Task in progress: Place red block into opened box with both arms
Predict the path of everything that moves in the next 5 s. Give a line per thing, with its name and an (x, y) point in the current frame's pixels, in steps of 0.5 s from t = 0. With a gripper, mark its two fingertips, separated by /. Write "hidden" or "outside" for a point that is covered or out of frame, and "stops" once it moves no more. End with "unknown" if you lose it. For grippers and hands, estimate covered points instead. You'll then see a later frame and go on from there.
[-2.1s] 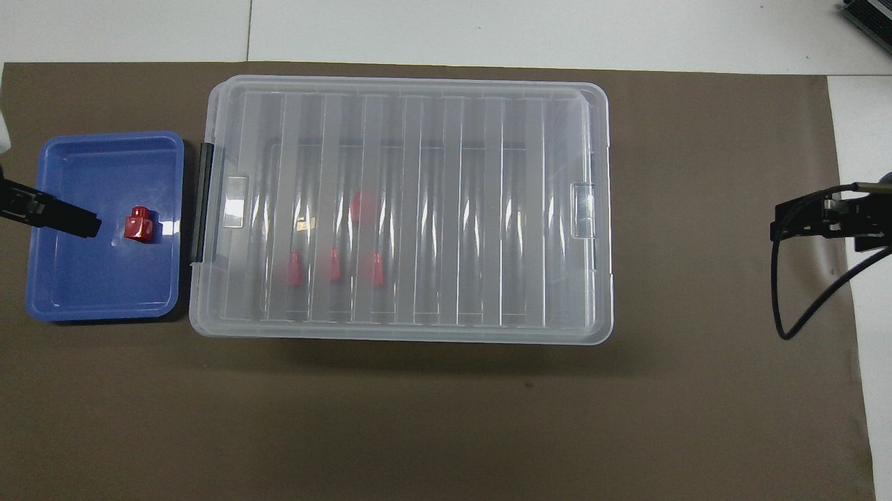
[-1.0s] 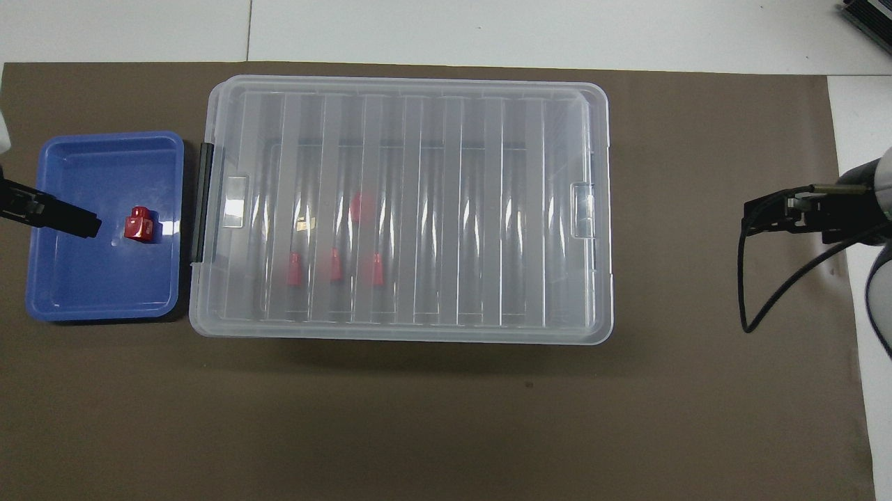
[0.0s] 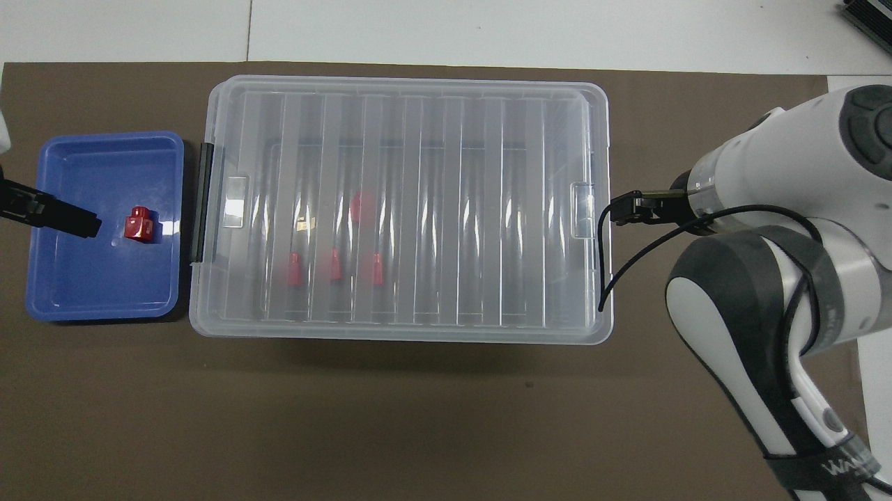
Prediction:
clear ribbed plastic lid: (404, 209) (404, 209) (404, 209) (410, 209) (434, 209) (477, 210) (522, 213) (558, 216) stops
robot's left gripper: (89, 225)/(15, 203) (89, 225)/(15, 203) (89, 225)/(15, 203) (85, 227)/(11, 206) (57, 217)/outside (69, 179)/outside (90, 137)/(24, 126) (104, 159)/(48, 156) (136, 184)/(84, 184) (145, 223)/(96, 226) (149, 226)/(109, 231)
robot's right gripper: (685, 220)/(622, 218) (661, 211)/(602, 209) (647, 214)/(590, 213) (651, 216)/(594, 214) (679, 210)/(622, 210) (717, 206)/(661, 210) (763, 208)/(707, 218) (799, 209)/(745, 227) (800, 208)/(747, 226) (812, 206)/(752, 223) (845, 219)/(772, 218)

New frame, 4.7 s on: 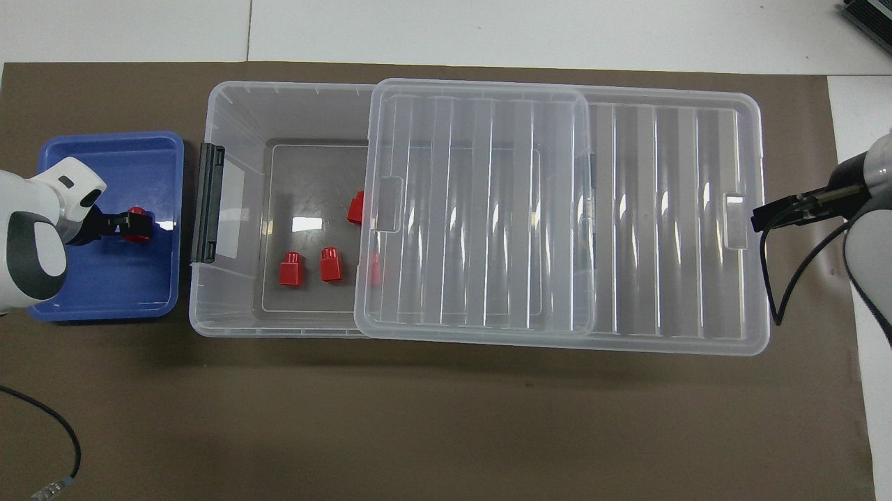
red block: (139, 224) (140, 224) (131, 222) (96, 200) (167, 180) (263, 174) (284, 181) (298, 195) (306, 199) stops
robot's left gripper: (146, 226)/(97, 231) (150, 226)/(124, 229) (149, 226)/(131, 228) (88, 197)/(66, 199) (181, 182)/(157, 185) (278, 165)/(254, 168) (294, 185)/(274, 186) (309, 195)/(290, 196) (316, 198)/(298, 200) (316, 198)/(299, 200) (328, 196)/(284, 201)
robot's right gripper: (822, 210)/(757, 223) (847, 224)/(773, 218) (848, 228)/(770, 219) (843, 234)/(766, 225) (842, 237)/(764, 228) (840, 238)/(763, 230) (840, 238)/(763, 230) (840, 236)/(763, 227) (841, 232)/(764, 223) (844, 226)/(769, 216) (837, 197)/(790, 189)

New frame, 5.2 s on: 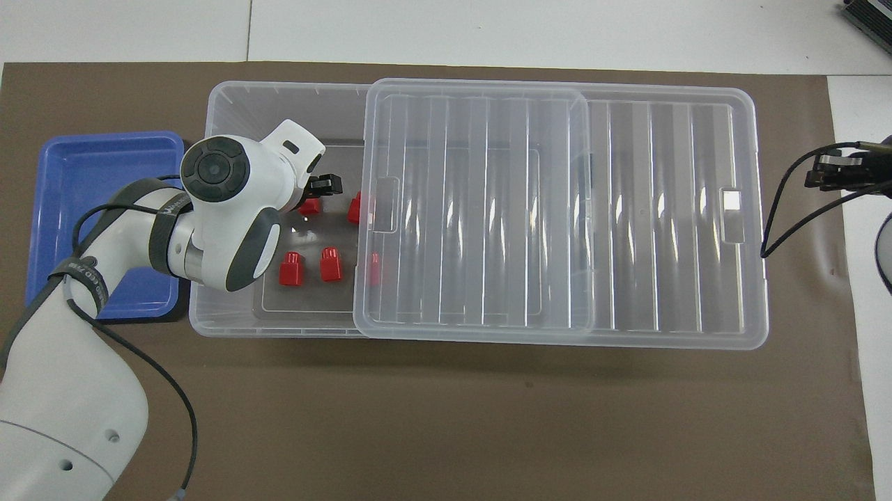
clear ribbed plastic lid: (560, 213) (560, 213) (560, 213) (560, 213) (537, 213) (491, 212) (451, 210) (426, 210) (406, 209) stops
robot's left gripper: (326, 186)/(281, 192) (325, 189)/(275, 199) (266, 195)/(195, 203) (77, 211)/outside (57, 277)/outside (75, 286)/outside (38, 269)/outside (74, 252)/outside (82, 244)/(1, 237) (90, 245)/(8, 237) (82, 246)/outside
robot's right gripper: (825, 182)/(809, 179) (800, 166)/(799, 166) (784, 165)/(783, 165) (769, 162)/(768, 162) (736, 160)/(735, 160) (689, 160)/(689, 160) (651, 165)/(651, 165) (627, 170)/(626, 170) (611, 173)/(610, 174) (607, 174)/(607, 175) (613, 182)/(613, 182)

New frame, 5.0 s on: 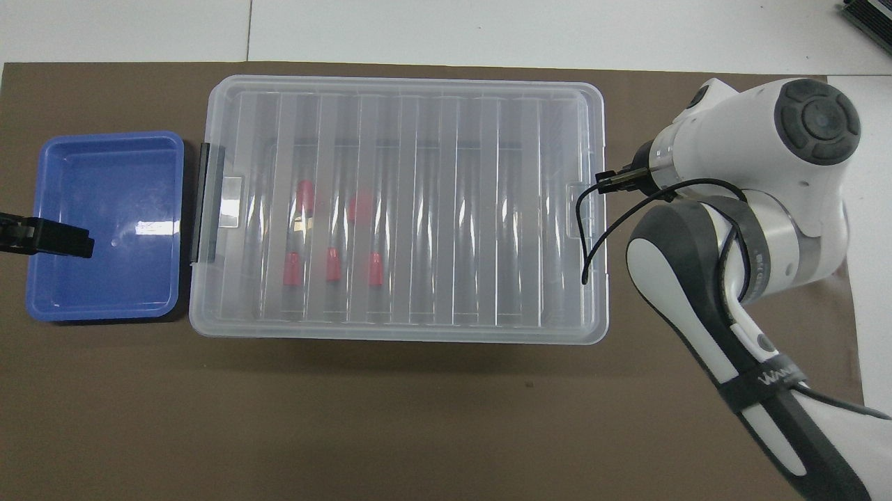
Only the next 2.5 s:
robot's right gripper: (615, 183)/(614, 183) (695, 194)/(672, 195) (799, 211)/(731, 207) (855, 218)/(780, 209) (859, 230)/(783, 221) (852, 236)/(777, 228)

